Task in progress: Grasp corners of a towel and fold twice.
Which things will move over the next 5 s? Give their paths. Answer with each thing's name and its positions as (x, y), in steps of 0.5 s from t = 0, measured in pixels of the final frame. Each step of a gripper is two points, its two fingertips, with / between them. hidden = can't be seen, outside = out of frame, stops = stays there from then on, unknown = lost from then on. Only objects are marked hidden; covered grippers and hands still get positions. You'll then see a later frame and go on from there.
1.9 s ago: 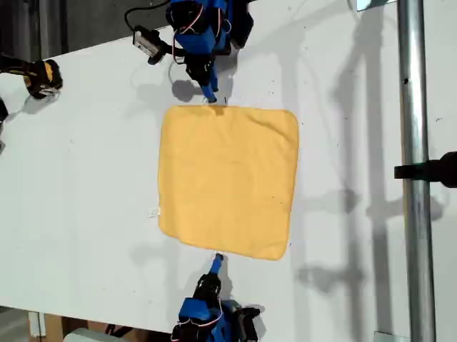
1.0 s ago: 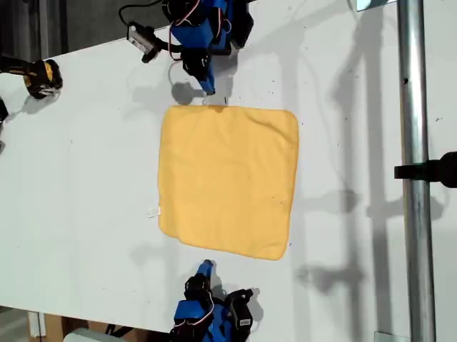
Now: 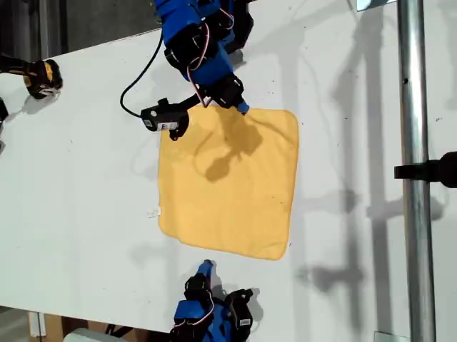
robot's left gripper: (213, 263)/(213, 263) (213, 263)/(213, 263) (213, 263)/(213, 263) (213, 263)/(213, 263) (213, 263)/(213, 263) (213, 260)/(213, 260) (212, 260)/(211, 259) (225, 250)/(225, 249) (248, 264)/(248, 264) (252, 265)/(245, 249) (258, 258)/(252, 244)
robot's right gripper: (244, 109)/(244, 109) (256, 111)/(248, 121) (258, 109)/(241, 132) (270, 111)/(255, 132) (273, 116)/(260, 132) (272, 121)/(272, 121) stops

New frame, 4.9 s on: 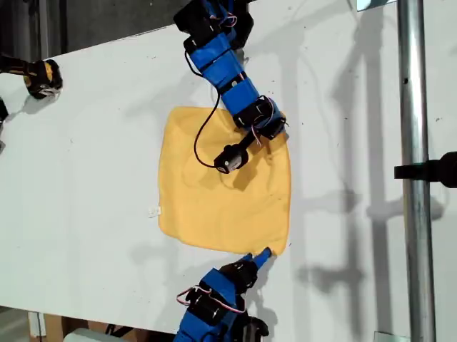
yellow towel: (226, 181) (226, 181) (226, 180) (225, 179) (223, 179) (227, 181) (219, 181) (199, 179) (185, 175) (187, 171) (195, 171)
robot's left gripper: (256, 260)/(249, 245) (267, 256)/(261, 244) (272, 255)/(265, 243) (273, 253)/(272, 252) (268, 260)/(268, 259) (276, 267)/(275, 266) (221, 250)/(220, 249) (175, 246)/(175, 246) (151, 242)/(151, 242) (172, 244)/(172, 244) (193, 244)/(192, 244)
robot's right gripper: (272, 123)/(272, 123) (272, 123)/(272, 123) (273, 122)/(273, 122) (275, 121)/(275, 121) (275, 121)/(275, 121) (294, 127)/(294, 128) (231, 125)/(231, 125) (184, 118)/(183, 118) (149, 111)/(149, 112) (177, 108)/(177, 108) (202, 108)/(202, 108)

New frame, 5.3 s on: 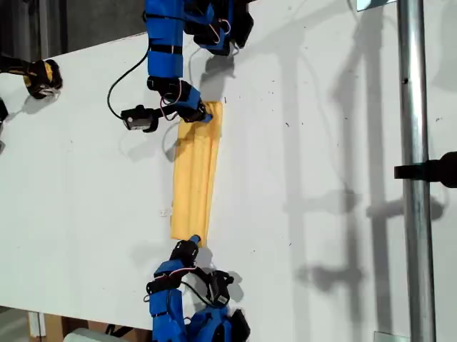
yellow towel: (196, 172) (196, 172) (198, 170) (198, 170) (198, 171) (197, 172) (197, 174) (203, 155) (208, 136) (206, 140) (203, 147)
robot's left gripper: (200, 245)/(200, 245) (203, 246)/(196, 242) (194, 262)/(175, 253) (219, 256)/(201, 248) (231, 256)/(215, 247) (235, 257)/(221, 248) stops
robot's right gripper: (209, 111)/(209, 111) (213, 103)/(205, 107) (200, 83)/(180, 89) (216, 74)/(193, 73) (212, 81)/(187, 78) (209, 100)/(187, 98) (200, 121)/(190, 120) (201, 85)/(200, 85) (209, 88)/(208, 89) (191, 149)/(190, 149) (190, 164)/(188, 165)

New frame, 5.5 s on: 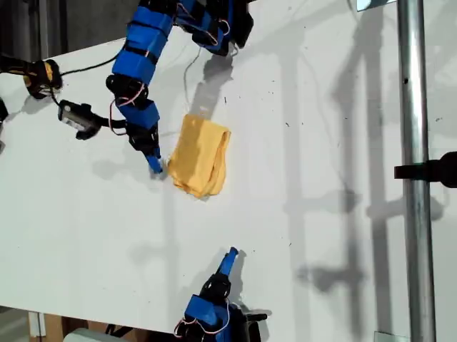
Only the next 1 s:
robot's left gripper: (235, 257)/(223, 249) (236, 264)/(225, 259) (236, 266)/(227, 258)
robot's right gripper: (158, 162)/(145, 163) (201, 101)/(201, 101) (218, 89)/(211, 89)

